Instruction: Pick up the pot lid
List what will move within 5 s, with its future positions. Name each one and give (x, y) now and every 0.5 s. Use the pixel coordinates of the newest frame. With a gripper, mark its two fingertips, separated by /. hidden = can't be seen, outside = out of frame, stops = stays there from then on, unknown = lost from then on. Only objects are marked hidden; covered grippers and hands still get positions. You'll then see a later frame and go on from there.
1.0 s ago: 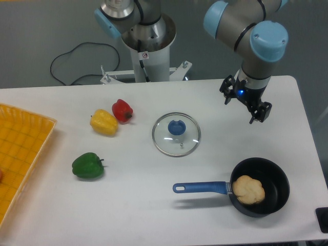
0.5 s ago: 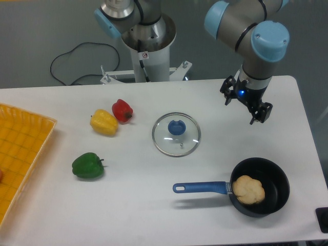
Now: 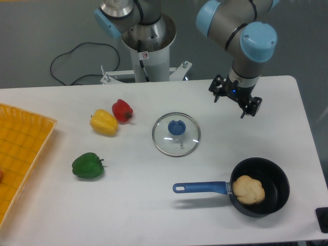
gripper: (242, 115)/(218, 101) (221, 107)/(196, 95) (205, 105)/(181, 92) (199, 113)/(174, 104) (195, 118)/(170, 110) (193, 124)/(169, 115) (191, 127)/(168, 119) (191, 128)/(168, 120) (190, 132)/(166, 124) (189, 133)/(166, 125) (187, 133)/(167, 126)

